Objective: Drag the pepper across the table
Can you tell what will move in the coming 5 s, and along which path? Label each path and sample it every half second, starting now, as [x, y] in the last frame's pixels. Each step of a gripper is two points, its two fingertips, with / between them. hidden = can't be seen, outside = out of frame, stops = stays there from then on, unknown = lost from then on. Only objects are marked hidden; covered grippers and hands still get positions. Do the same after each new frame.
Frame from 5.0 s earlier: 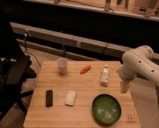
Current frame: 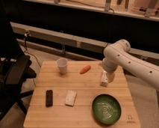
robot's right gripper: [109, 81]/[100, 66] [107, 80]/[97, 66] [105, 79]/[95, 66] [103, 79]/[92, 65] [101, 78]/[90, 65] [99, 78]/[87, 66] [97, 78]/[86, 66] [96, 78]/[84, 66] [95, 78]/[83, 67] [93, 77]/[81, 67] [93, 77]/[80, 67]

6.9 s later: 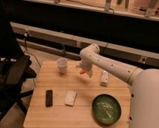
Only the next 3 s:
robot's right gripper: [90, 77]/[78, 69] [90, 76]/[79, 67] [90, 74]/[79, 65] [90, 74]/[79, 66] [91, 74]/[81, 66] [92, 75]/[82, 67] [92, 75]/[82, 68]

